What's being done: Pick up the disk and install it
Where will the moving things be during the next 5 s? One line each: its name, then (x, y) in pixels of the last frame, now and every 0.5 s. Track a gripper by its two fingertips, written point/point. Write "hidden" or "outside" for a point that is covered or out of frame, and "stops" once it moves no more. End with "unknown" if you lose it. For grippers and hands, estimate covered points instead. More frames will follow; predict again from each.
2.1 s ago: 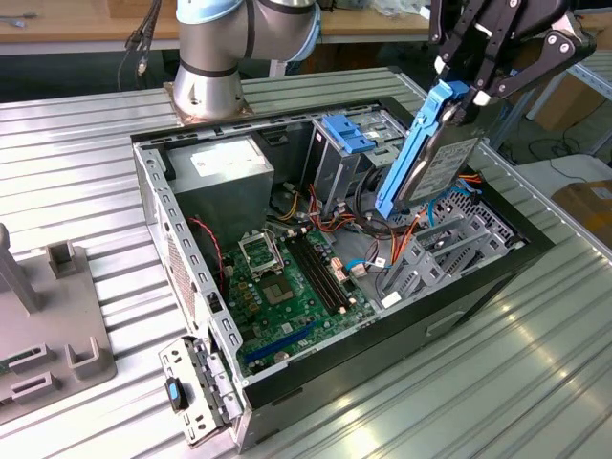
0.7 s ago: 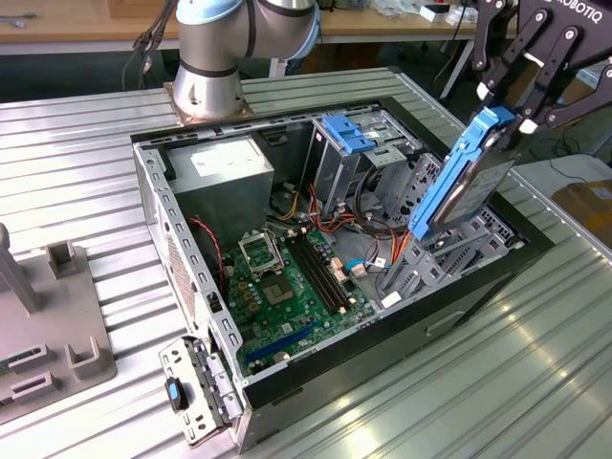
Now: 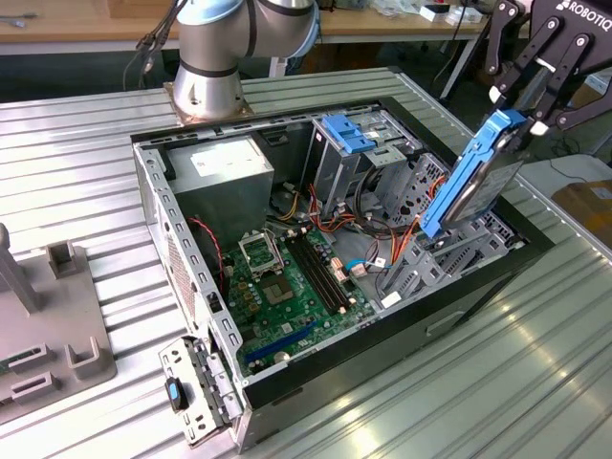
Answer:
hard disk in blue caddy: (482, 174) (484, 176) (484, 179) (483, 181) (481, 184) (480, 186) (478, 188) stops
gripper: (495, 128)/(516, 145) (497, 130)/(519, 147) (497, 133)/(518, 150) (496, 136)/(516, 153) (492, 142)/(512, 159) (490, 145)/(509, 163) (489, 146)/(509, 163) (489, 147)/(509, 164) stops

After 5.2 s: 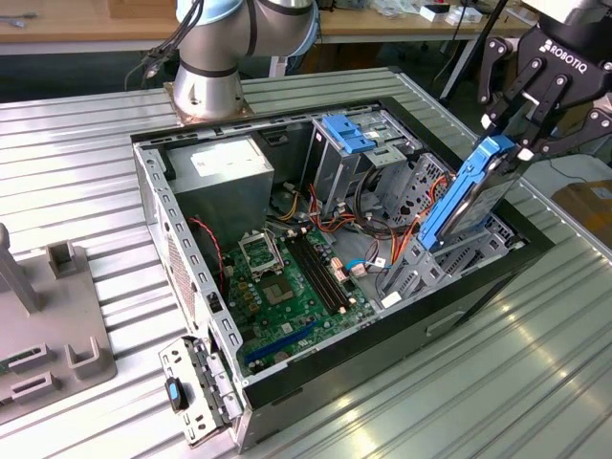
hard disk in blue caddy: (477, 192) (476, 194) (475, 196) (470, 203) (466, 208) (466, 210) (465, 211) (465, 211) (464, 213) (463, 215) (461, 218)
gripper: (486, 152)/(505, 169) (484, 153)/(503, 169) (482, 156)/(501, 173) (478, 166)/(497, 183) (477, 170)/(495, 187) (476, 173)/(494, 190) (475, 173)/(493, 190) (477, 174)/(495, 190) (477, 172)/(495, 189) (480, 169)/(498, 185) (478, 173)/(496, 190)

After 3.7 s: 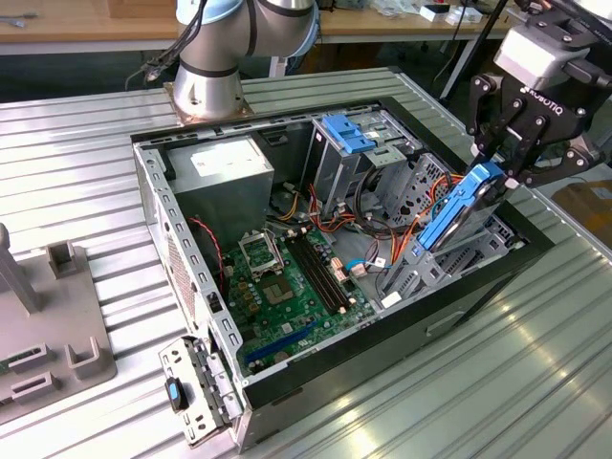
hard disk in blue caddy: (465, 211) (463, 214) (462, 216) (461, 218) (460, 221) (456, 225) (452, 229) (447, 234) (447, 234) (446, 237) (438, 249)
gripper: (477, 173)/(494, 190) (478, 171)/(496, 187) (479, 169)/(497, 186) (478, 176)/(495, 193) (473, 189)/(490, 206) (470, 197)/(488, 214) (469, 202)/(486, 219) (465, 197)/(491, 223) (465, 197)/(491, 223) (469, 191)/(495, 217) (468, 190)/(494, 216)

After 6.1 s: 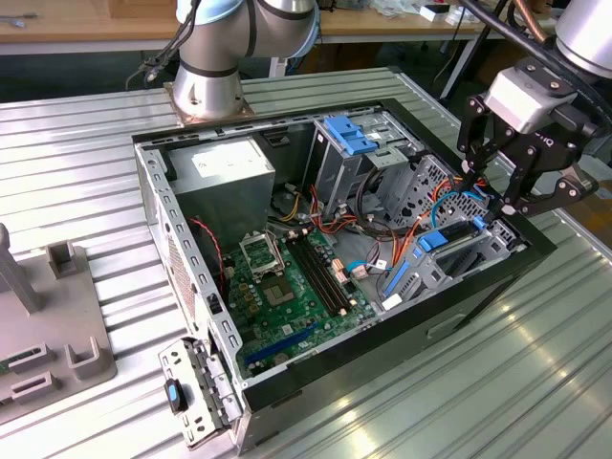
gripper: (468, 189)/(494, 215) (467, 188)/(493, 214) (462, 183)/(487, 209) (464, 185)/(489, 210) (462, 193)/(486, 218) (458, 200)/(481, 224) stops

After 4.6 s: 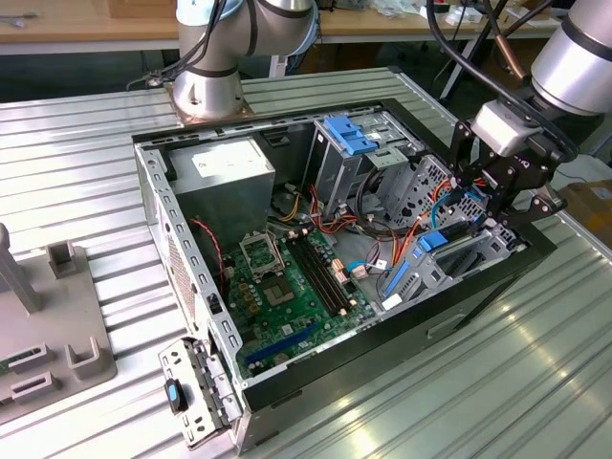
gripper: (456, 203)/(478, 227) (456, 203)/(478, 227) (459, 198)/(483, 222) (463, 193)/(487, 216) (462, 191)/(486, 214) (460, 185)/(484, 208) (464, 181)/(489, 203) (465, 177)/(490, 199) (467, 175)/(491, 196) (469, 172)/(494, 193) (474, 169)/(499, 189)

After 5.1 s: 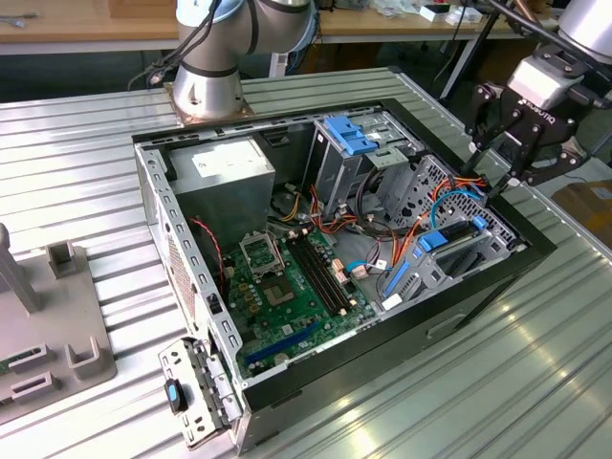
gripper: (475, 168)/(500, 189) (484, 165)/(509, 185) (484, 167)/(510, 185) (484, 167)/(510, 185) (484, 167)/(511, 185) (482, 168)/(510, 184) (483, 169)/(511, 183) (486, 168)/(514, 182) (485, 167)/(514, 180) (485, 166)/(513, 180) (482, 164)/(510, 177)

